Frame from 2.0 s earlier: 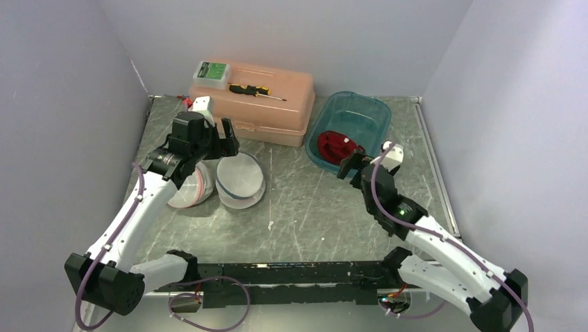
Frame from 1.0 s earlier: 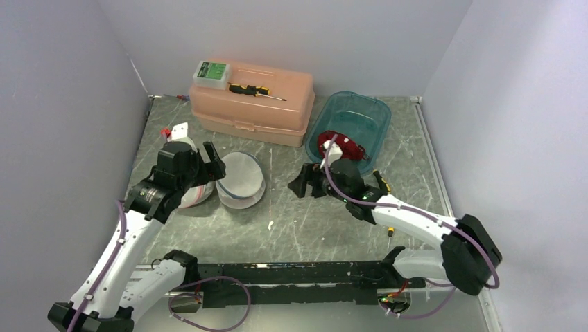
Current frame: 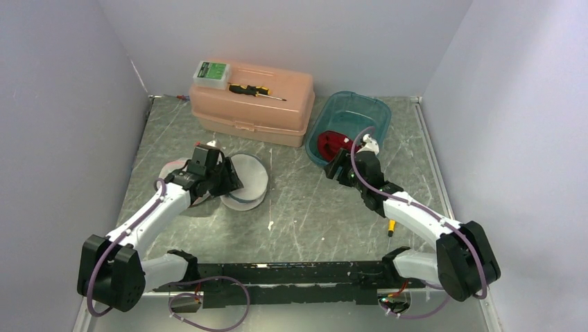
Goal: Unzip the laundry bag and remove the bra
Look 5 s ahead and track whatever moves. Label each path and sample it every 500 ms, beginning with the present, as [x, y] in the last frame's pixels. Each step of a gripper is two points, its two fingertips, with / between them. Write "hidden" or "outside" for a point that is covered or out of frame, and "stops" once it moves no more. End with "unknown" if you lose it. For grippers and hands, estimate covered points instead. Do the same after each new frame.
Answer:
white mesh laundry bag with gray zipper: [244, 181] [253, 179] [252, 178] [250, 177] [249, 177] [249, 177] [262, 176] [287, 176] [291, 180] stops
robot's left gripper: [229, 191]/[242, 186] [243, 190]/[253, 186] [243, 188]/[253, 185] [241, 189]/[252, 186] [239, 191]/[249, 187] [238, 192]/[248, 189] [236, 192]/[249, 187] [242, 192]/[259, 181] [265, 204]/[282, 193] [273, 192]/[285, 183] [275, 183]/[275, 183]
robot's right gripper: [325, 167]/[341, 172] [344, 160]/[361, 170] [300, 173]/[317, 173] [277, 188]/[291, 191] [266, 172]/[277, 175] [263, 173]/[269, 174] [274, 173]/[274, 173] [299, 175]/[300, 176] [305, 185]/[305, 185] [309, 187]/[309, 188] [302, 186]/[318, 195]

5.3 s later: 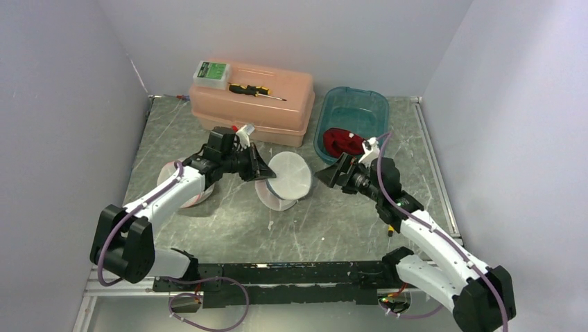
white mesh laundry bag with gray zipper: [285, 181] [286, 190] [289, 191] [292, 189] [294, 187] [295, 188] [295, 188] [284, 185] [270, 181] stops
robot's left gripper: [275, 176]/[275, 176] [278, 184]/[278, 184] [277, 184]/[278, 184] [258, 188]/[273, 179] [270, 200]/[281, 188] [276, 192]/[280, 188] [279, 188]/[279, 188] [275, 177]/[275, 177] [265, 170]/[265, 170] stops
robot's right gripper: [315, 174]/[331, 179] [304, 188]/[314, 192] [308, 193]/[308, 193] [310, 189]/[310, 190] [309, 186]/[310, 186] [310, 188]/[310, 188] [307, 185]/[317, 192] [298, 200]/[311, 193] [287, 202]/[297, 194] [277, 194]/[285, 190] [276, 192]/[281, 190]

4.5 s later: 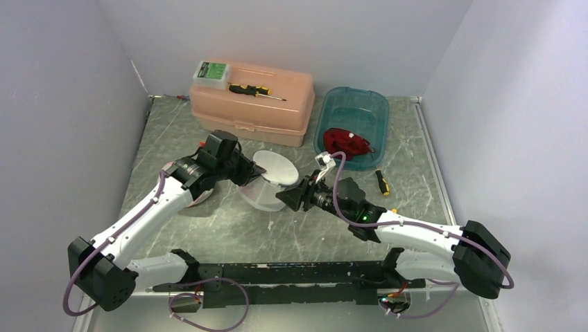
white mesh laundry bag with gray zipper: [268, 181] [268, 181] [268, 181] [267, 182] [268, 182] [269, 181] [270, 181] [271, 181] [272, 181] [287, 183] [297, 186]
robot's left gripper: [264, 171]/[264, 171] [264, 171]/[264, 171] [263, 172]/[263, 172] [263, 172]/[263, 172] [263, 172]/[263, 172] [264, 173]/[264, 173] [265, 172]/[265, 172] [266, 171]/[266, 171] [267, 172]/[267, 172] [278, 173]/[278, 173] [294, 181]/[294, 181]
robot's right gripper: [276, 194]/[284, 190] [275, 192]/[281, 190] [275, 189]/[278, 188] [273, 189]/[279, 187] [273, 187]/[280, 186] [275, 187]/[280, 186] [276, 190]/[282, 188] [278, 188]/[280, 188] [283, 188]/[283, 188] [304, 195]/[304, 195] [309, 211]/[309, 211]

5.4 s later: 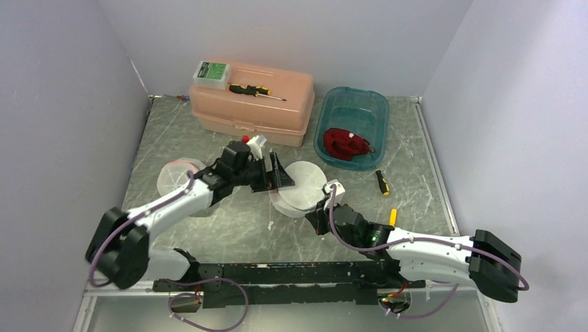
white mesh laundry bag with gray zipper: [299, 189] [296, 188] [294, 189] [293, 189] [301, 188] [307, 189] [310, 190] [307, 189] [304, 190] [301, 189] [296, 189]
robot's left gripper: [276, 187]/[294, 183] [272, 212]/[290, 203] [275, 210]/[289, 200] [283, 201]/[284, 200] [289, 197]/[289, 197] [300, 188]/[301, 188] [276, 200]/[295, 196] [284, 207]/[295, 199] [292, 198]/[292, 198] [288, 192]/[288, 192] [287, 190]/[290, 190]
robot's right gripper: [306, 214]/[307, 214] [292, 211]/[293, 211] [288, 215]/[288, 215] [293, 214]/[293, 214] [309, 211]/[309, 211] [304, 216]/[304, 216] [300, 217]/[300, 217] [293, 215]/[293, 215] [295, 213]/[295, 213] [309, 212]/[309, 212] [297, 218]/[297, 218]

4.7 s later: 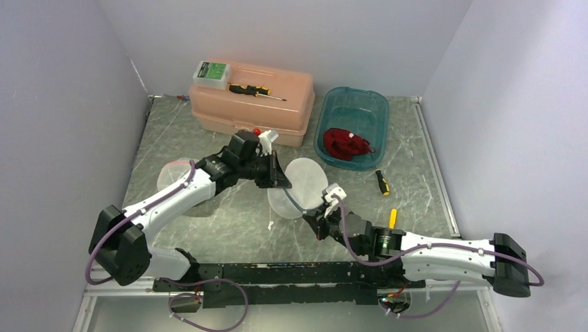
robot's left gripper: [290, 185]/[290, 185] [271, 196]/[291, 195] [264, 216]/[282, 204] [272, 210]/[280, 203] [277, 202]/[278, 202] [289, 191]/[289, 191] [287, 190]/[292, 191] [260, 191]/[281, 187] [265, 214]/[282, 202] [278, 206]/[280, 204] [281, 200]/[281, 200]
robot's right gripper: [304, 215]/[304, 215] [294, 218]/[295, 218] [284, 216]/[284, 216] [280, 221]/[280, 221] [289, 217]/[289, 217] [306, 215]/[306, 214] [295, 220]/[295, 219] [288, 220]/[289, 219] [280, 220]/[280, 220] [283, 220]/[283, 219] [303, 214]/[303, 214]

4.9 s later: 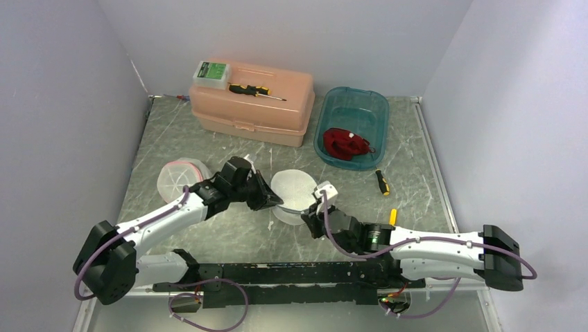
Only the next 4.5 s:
robot's left gripper: [281, 201]/[281, 201] [296, 188]/[296, 188] [269, 194]/[289, 191] [259, 219]/[278, 208] [274, 205]/[278, 202] [279, 199]/[279, 199] [291, 186]/[291, 186] [277, 196]/[296, 194] [258, 212]/[278, 205] [274, 206]/[284, 199]
robot's right gripper: [302, 215]/[302, 215] [298, 217]/[298, 217] [289, 219]/[289, 219] [277, 219]/[278, 219] [277, 220]/[277, 220] [293, 215]/[294, 215] [307, 214]/[308, 213] [294, 221]/[295, 221] [284, 215]/[284, 215] [279, 219]/[279, 219]

